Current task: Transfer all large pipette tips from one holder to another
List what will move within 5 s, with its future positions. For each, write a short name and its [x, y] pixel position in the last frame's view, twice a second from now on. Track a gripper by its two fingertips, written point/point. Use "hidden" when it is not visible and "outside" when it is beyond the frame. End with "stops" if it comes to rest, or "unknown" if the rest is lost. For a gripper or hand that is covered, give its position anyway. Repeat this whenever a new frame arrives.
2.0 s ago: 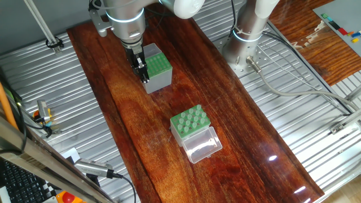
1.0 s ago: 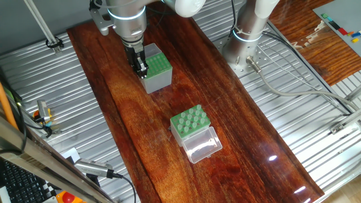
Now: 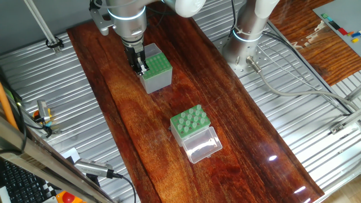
gripper: [139, 75]/[139, 75] [139, 75]/[139, 75] [139, 75]/[139, 75] [139, 75]/[139, 75] [140, 75]/[140, 75] [140, 75]/[140, 75] [140, 75]/[140, 75] [140, 75]/[140, 75] [140, 75]/[140, 75] [144, 90]/[144, 90] [150, 98]/[150, 98]

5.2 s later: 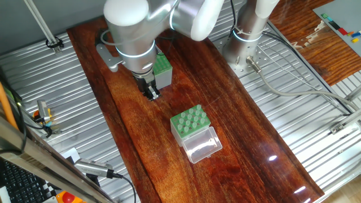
gripper: [150, 98]/[150, 98] [152, 100]/[151, 100] [167, 112]/[160, 106] [167, 113]/[161, 105] [167, 116]/[162, 108] [176, 121]/[171, 112] [175, 121]/[170, 114] [175, 121]/[171, 115] [177, 128]/[172, 119] [179, 131]/[174, 122] [181, 128]/[177, 122]

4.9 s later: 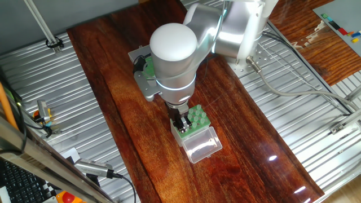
gripper: [181, 130]/[176, 121] [180, 128]/[178, 124] [180, 129]/[177, 125] [180, 129]/[178, 125] [180, 129]/[178, 125] [180, 129]/[178, 125] [180, 129]/[178, 125] [180, 130]/[177, 125] [179, 128]/[178, 126] [178, 127]/[177, 125] [178, 123]/[176, 121]

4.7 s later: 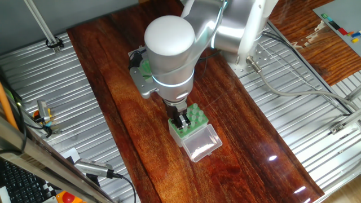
large clear pipette tip: [179, 130] [178, 129] [179, 128] [179, 128] [180, 125] [180, 122] [181, 119] [182, 117] [183, 116] [183, 116] [180, 108]
gripper: [178, 125]/[177, 123] [177, 123]/[176, 121] [177, 122]/[176, 120] [177, 122]/[176, 120] [181, 118]/[179, 116] [182, 114]/[180, 112] [183, 111]/[182, 109] [183, 108]/[181, 106] stops

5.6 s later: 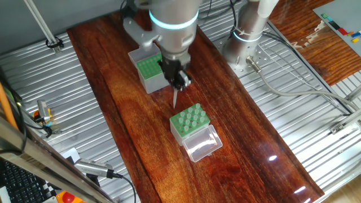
large clear pipette tip: [175, 97] [174, 96] [174, 95] [165, 67] [165, 64] [156, 54] [153, 46] stops
gripper: [176, 88]/[174, 86] [174, 87]/[172, 86] [172, 84]/[170, 82] [165, 60]/[163, 58] [163, 57]/[162, 55] [154, 42]/[152, 41] [152, 38]/[150, 36] [152, 37]/[150, 36] [154, 35]/[152, 34] stops

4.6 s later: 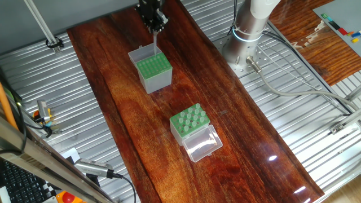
large clear pipette tip: [155, 43] [155, 44] [154, 45] [154, 47] [154, 49] [154, 51] [155, 55] [155, 59] stops
gripper: [155, 33]/[153, 32] [154, 35]/[152, 34] [154, 36]/[152, 35] [154, 39]/[152, 37] [154, 40]/[152, 38] [154, 42]/[152, 41] [156, 43]/[151, 40] [157, 45]/[149, 39] [159, 52]/[156, 49] [160, 53]/[156, 50] [164, 69]/[160, 67]

